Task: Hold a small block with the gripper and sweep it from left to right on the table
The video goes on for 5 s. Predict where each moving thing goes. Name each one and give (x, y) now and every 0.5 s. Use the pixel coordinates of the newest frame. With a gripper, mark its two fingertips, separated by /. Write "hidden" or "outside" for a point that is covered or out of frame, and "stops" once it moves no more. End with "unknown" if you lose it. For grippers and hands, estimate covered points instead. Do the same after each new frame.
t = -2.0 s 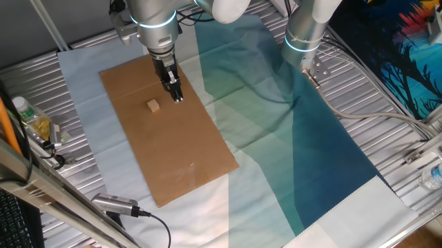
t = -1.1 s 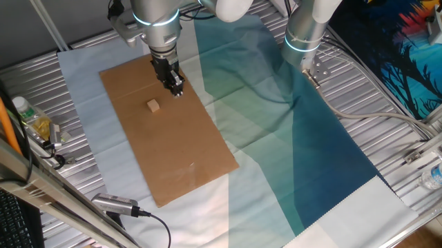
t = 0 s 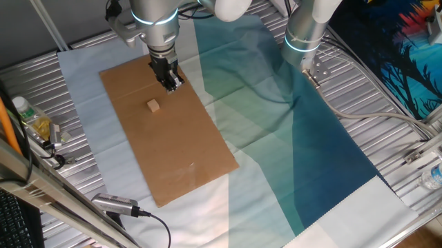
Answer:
gripper: (169, 93)/(169, 93) (162, 90)/(162, 90) (162, 87)/(162, 87) (161, 85)/(161, 85) (160, 85)/(160, 85) (161, 84)/(161, 84) (161, 84)/(161, 84) (161, 84)/(161, 84) (160, 84)/(160, 84) (156, 88)/(156, 88) (155, 92)/(155, 92)

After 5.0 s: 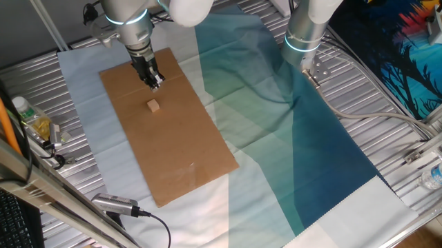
gripper: (155, 92)/(155, 92) (155, 93)/(154, 92) (157, 98)/(151, 91) (155, 99)/(151, 94) (155, 98)/(152, 95) (156, 102)/(150, 95) (155, 104)/(149, 97) (155, 107)/(149, 101) stops

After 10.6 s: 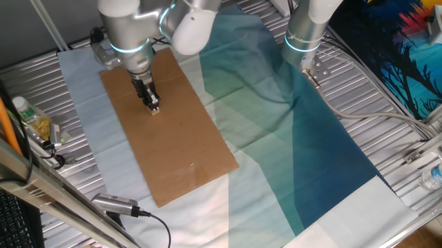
small wooden block: (153, 109) (161, 117) (168, 124) (173, 131) (178, 140) (183, 150) (187, 156) stops
gripper: (154, 113)/(150, 108) (160, 118)/(156, 113) (167, 125)/(163, 120) (172, 133)/(169, 128) (179, 148)/(177, 142) (185, 159)/(183, 152) stops

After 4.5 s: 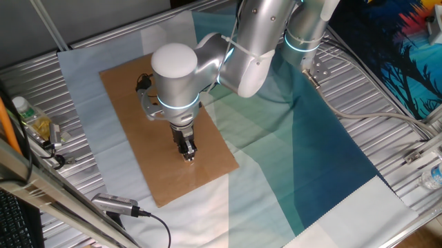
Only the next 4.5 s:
gripper: (188, 159)/(183, 150) (188, 159)/(183, 150) (188, 159)/(183, 150) (189, 158)/(184, 149) (189, 156)/(184, 147) (186, 151)/(184, 145) (185, 147)/(185, 147) stops

